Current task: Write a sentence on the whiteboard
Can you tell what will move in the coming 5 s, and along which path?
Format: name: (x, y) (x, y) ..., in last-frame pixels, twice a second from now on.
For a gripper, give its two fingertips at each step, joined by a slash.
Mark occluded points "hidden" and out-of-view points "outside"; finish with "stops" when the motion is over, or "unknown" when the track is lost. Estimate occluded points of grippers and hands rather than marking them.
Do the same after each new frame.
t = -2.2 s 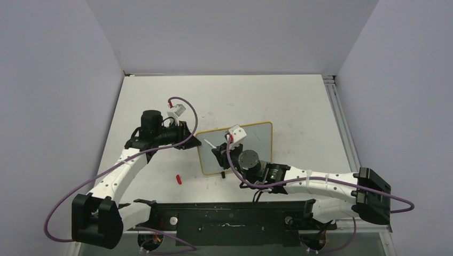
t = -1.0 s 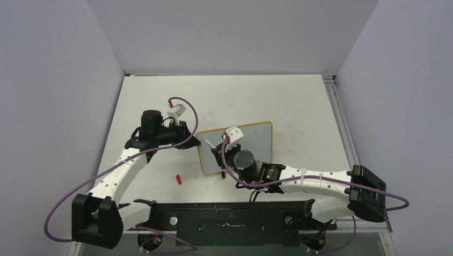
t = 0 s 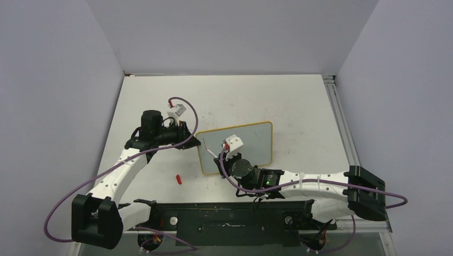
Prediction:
white marker with red tip: (214, 156) (217, 156) (217, 156) (221, 153) (220, 153) (219, 153) (219, 153) (223, 152) stops
robot's right gripper: (216, 158)/(218, 157) (219, 159)/(221, 158) (219, 159)/(221, 158) (221, 155)/(224, 154) (222, 153)/(225, 151) (220, 153)/(222, 152) (220, 156)/(223, 154) (224, 155)/(227, 154) (224, 154)/(227, 152) stops

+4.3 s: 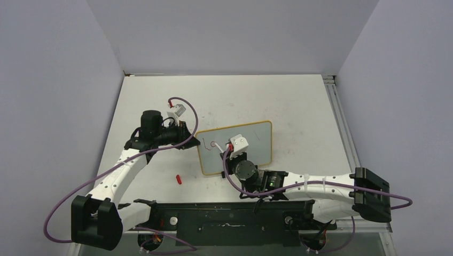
white marker with red tip: (222, 151) (223, 149) (224, 148) (224, 148) (224, 149) (226, 153) (227, 153) (228, 149) stops

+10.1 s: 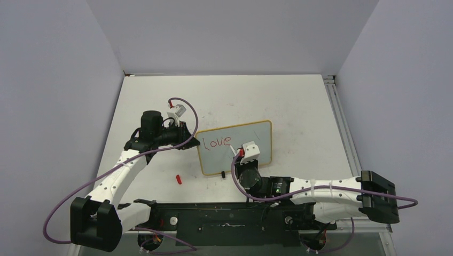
white marker with red tip: (235, 153) (239, 152) (243, 148) (247, 141) (247, 140) (247, 141) (246, 146) (246, 154) (247, 152) (248, 149) (248, 146)
robot's right gripper: (235, 157)/(239, 156) (237, 156)/(241, 155) (244, 152)/(247, 151) (248, 142)/(251, 141) (246, 142)/(249, 141) (246, 143)/(249, 142) (246, 150)/(249, 149) (246, 158)/(249, 157) (248, 151)/(251, 151) stops

